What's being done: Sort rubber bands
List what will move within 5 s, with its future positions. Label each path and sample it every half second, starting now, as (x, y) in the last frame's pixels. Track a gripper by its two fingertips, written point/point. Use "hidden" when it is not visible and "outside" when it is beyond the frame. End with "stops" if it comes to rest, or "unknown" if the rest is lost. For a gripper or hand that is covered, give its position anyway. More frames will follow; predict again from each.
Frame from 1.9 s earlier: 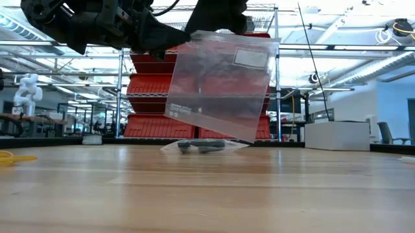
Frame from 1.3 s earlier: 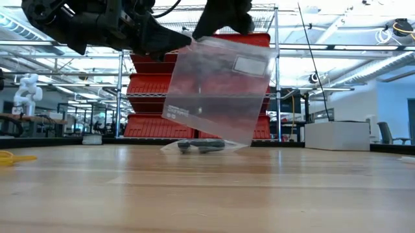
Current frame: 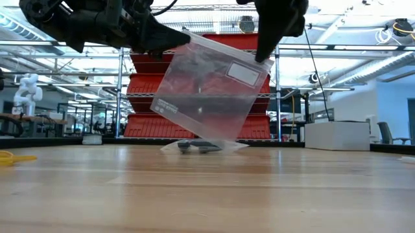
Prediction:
clear zip bag with white label: (212, 89) (213, 86) (213, 87) (209, 90) (208, 91) (205, 91) (194, 94) (178, 93) (185, 79) (197, 78) (199, 80)
robot's left gripper: (189, 39)/(189, 39) (189, 39)/(189, 39) (189, 40)/(189, 40) (189, 40)/(189, 40) (188, 43)/(188, 43) (188, 42)/(188, 42) (187, 47)/(187, 47) (187, 49)/(187, 49) (182, 32)/(182, 32) (194, 29)/(194, 29) (205, 22)/(205, 22)
robot's right gripper: (263, 61)/(263, 62) (260, 46)/(262, 50) (228, 33)/(228, 34) (216, 47)/(216, 47) (208, 47)/(208, 47) (208, 68)/(208, 68) (191, 86)/(191, 86) (179, 86)/(182, 88) (175, 58)/(179, 63) (189, 51)/(189, 52) (186, 53)/(191, 60)

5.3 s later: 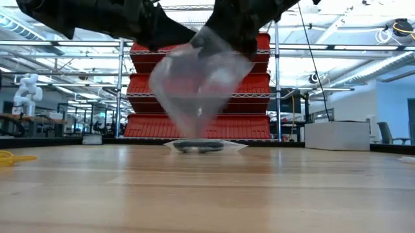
clear zip bag with white label: (200, 81) (194, 87) (175, 67) (162, 53) (148, 47) (145, 48) stops
bundle of yellow rubber bands: (9, 158) (9, 158) (9, 158) (9, 158) (9, 158) (9, 158) (23, 158) (105, 154) (168, 155) (226, 156) (254, 159)
single yellow rubber band: (4, 159) (4, 159) (4, 159) (4, 159) (4, 159) (4, 160) (11, 162) (48, 161) (63, 163) (72, 164) (75, 165)
robot's left gripper: (198, 36)/(198, 36) (182, 42)/(182, 42) (152, 26)/(152, 26) (132, 4)/(132, 4) (119, 2)/(119, 2) stops
robot's right gripper: (193, 46)/(199, 55) outside/(217, 13) (158, 41)/(165, 59) (21, 68)/(40, 78) outside outside outside (126, 141)/(126, 141) (239, 137)/(239, 137) (275, 131)/(275, 131) (302, 163)/(302, 163)

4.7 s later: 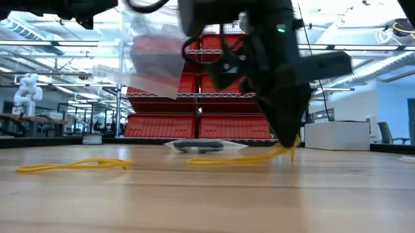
clear zip bag with white label: (143, 49) (143, 49) (143, 49) (143, 50) (143, 52) (142, 52) (142, 52) (146, 56) (150, 60) (154, 62) (155, 59)
bundle of yellow rubber bands: (249, 157) (259, 159) (272, 160) stops
single yellow rubber band: (75, 165) (75, 165) (75, 165) (74, 166) (73, 166) (72, 164) (79, 153) (106, 100) (133, 46) (155, 5) (159, 12)
robot's left gripper: (118, 4)/(118, 4) (118, 4)/(118, 4) (118, 4)/(118, 4) (118, 6)/(118, 6) (118, 10)/(118, 10) (117, 9)/(117, 9) (116, 8)/(116, 8) (118, 8)/(118, 8) (126, 16)/(126, 16) (129, 16)/(129, 16) (129, 14)/(129, 14)
robot's right gripper: (290, 144)/(290, 144) (311, 157)/(311, 156) (273, 108)/(274, 112) (150, 121)/(173, 130) (93, 166)/(128, 163) (101, 200)/(116, 195) (104, 165)/(104, 165) (130, 66)/(130, 66) outside outside outside

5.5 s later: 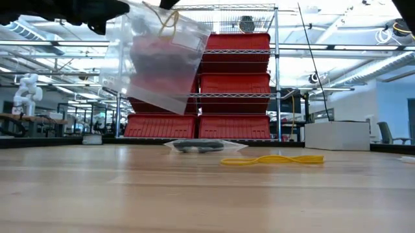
clear zip bag with white label: (156, 56) (154, 57) (156, 57) (144, 62) (148, 61) (152, 60) stops
single yellow rubber band: (163, 19) (164, 22) (166, 23) (165, 36) (168, 39) (171, 39) (169, 39) (173, 42) (178, 45) (182, 48) (183, 49)
robot's right gripper: (162, 12)/(162, 12) (160, 13)/(160, 13) (158, 8)/(158, 8) (161, 21)/(161, 21) (158, 27)/(158, 27) (164, 16)/(164, 16) (159, 20)/(159, 20) (151, 36)/(153, 38) outside (212, 21)/(216, 22) (214, 64)/(218, 65)

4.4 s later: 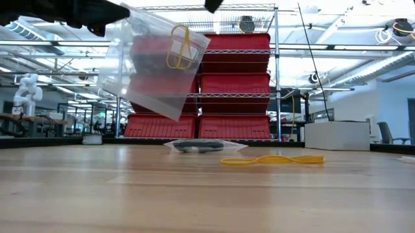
clear zip bag with white label: (154, 60) (154, 60) (154, 60) (154, 60) (154, 61) (154, 63) (151, 66) (149, 68) (144, 68) (139, 68) (138, 68)
single yellow rubber band: (182, 48) (183, 48) (183, 48) (182, 48) (182, 47) (176, 42) (171, 34) (173, 38) (167, 43) (160, 48) (158, 51)
robot's right gripper: (208, 10)/(211, 13) (213, 60)/(217, 60) (220, 84)/(227, 87) (186, 79)/(198, 86) (171, 54)/(177, 58) (159, 16)/(159, 16) (155, 10)/(155, 10) (155, 6)/(155, 6) (151, 16)/(151, 16) (142, 33)/(142, 33) (135, 26)/(145, 36)

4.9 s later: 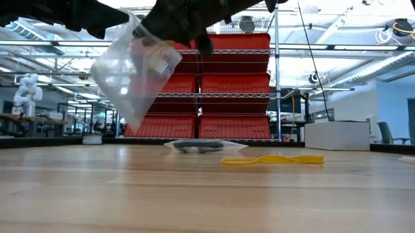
clear zip bag with white label: (134, 68) (152, 67) (160, 68) (164, 64) (167, 55) (171, 47) (171, 47) (182, 53) (175, 62) (184, 63) (185, 68)
single yellow rubber band: (156, 52) (169, 47) (173, 72) (177, 78) (182, 65) (187, 52) (186, 54) (200, 61) (190, 76) (198, 82) (198, 87)
robot's left gripper: (127, 18)/(127, 18) (128, 18)/(128, 18) (138, 22)/(138, 22) (138, 22)/(138, 22) (140, 9)/(140, 9) outside (137, 0)/(137, 0) (146, 12)/(146, 12) (155, 15)/(155, 15) (159, 20)/(159, 20) (164, 29)/(164, 29)
robot's right gripper: (136, 35)/(144, 42) (143, 4)/(152, 16) (151, 2)/(157, 10) (227, 43)/(226, 45) (250, 82)/(250, 82) (215, 30)/(220, 41) (211, 13)/(214, 19) (209, 17)/(209, 17) (214, 31)/(214, 31) (249, 54)/(250, 61) (279, 132)/(281, 135)

